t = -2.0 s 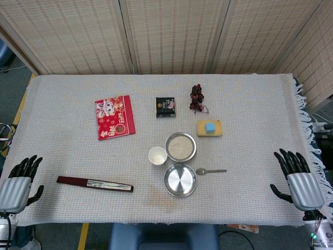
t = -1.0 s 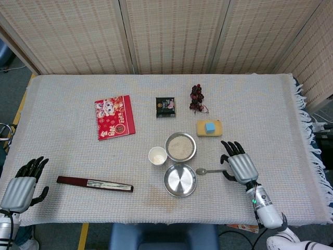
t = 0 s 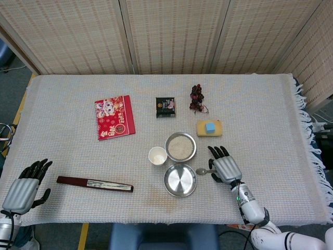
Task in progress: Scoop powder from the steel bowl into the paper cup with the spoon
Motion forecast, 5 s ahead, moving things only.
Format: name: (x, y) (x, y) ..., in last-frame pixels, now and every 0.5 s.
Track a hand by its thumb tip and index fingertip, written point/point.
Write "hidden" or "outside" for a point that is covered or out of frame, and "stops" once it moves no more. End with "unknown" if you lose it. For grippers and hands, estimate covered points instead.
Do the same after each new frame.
small metal spoon: (211, 171) (211, 171) (211, 171) (211, 171) (210, 169) (211, 168) (212, 168) (214, 162) (211, 146) (196, 140) (190, 147)
right robot hand: (212, 174)/(211, 168) (212, 173)/(211, 169) (211, 173)/(210, 169) (211, 173)/(210, 170) (211, 170)/(210, 167) (212, 170)/(211, 167) (213, 170)/(212, 167) (215, 164)/(214, 160) (212, 148)/(211, 143) (197, 142)/(194, 137) (191, 148)/(189, 143)

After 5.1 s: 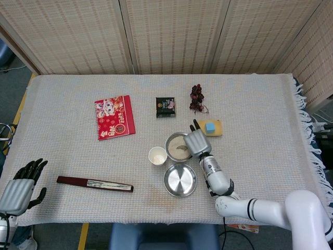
small metal spoon: (189, 148) (188, 150) (192, 145) (191, 144) (176, 147) (168, 152) (168, 152) (168, 152) (168, 151) (172, 149) (187, 163)
right robot hand: (189, 149)/(187, 144) (190, 153)/(188, 148) (193, 147)/(192, 143) (192, 146)/(191, 142) (177, 149)/(177, 145) (169, 154)/(168, 149) (168, 154)/(165, 149) (167, 155)/(161, 150) (166, 154)/(159, 150) (171, 152)/(166, 147) (186, 166)/(184, 161)

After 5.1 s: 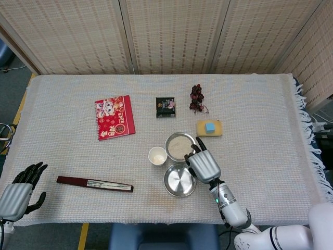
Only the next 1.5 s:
small metal spoon: (190, 167) (183, 176) stops
right robot hand: (190, 169)/(188, 164) (182, 178)/(179, 171) (187, 178)/(180, 163) (199, 178)/(188, 152)

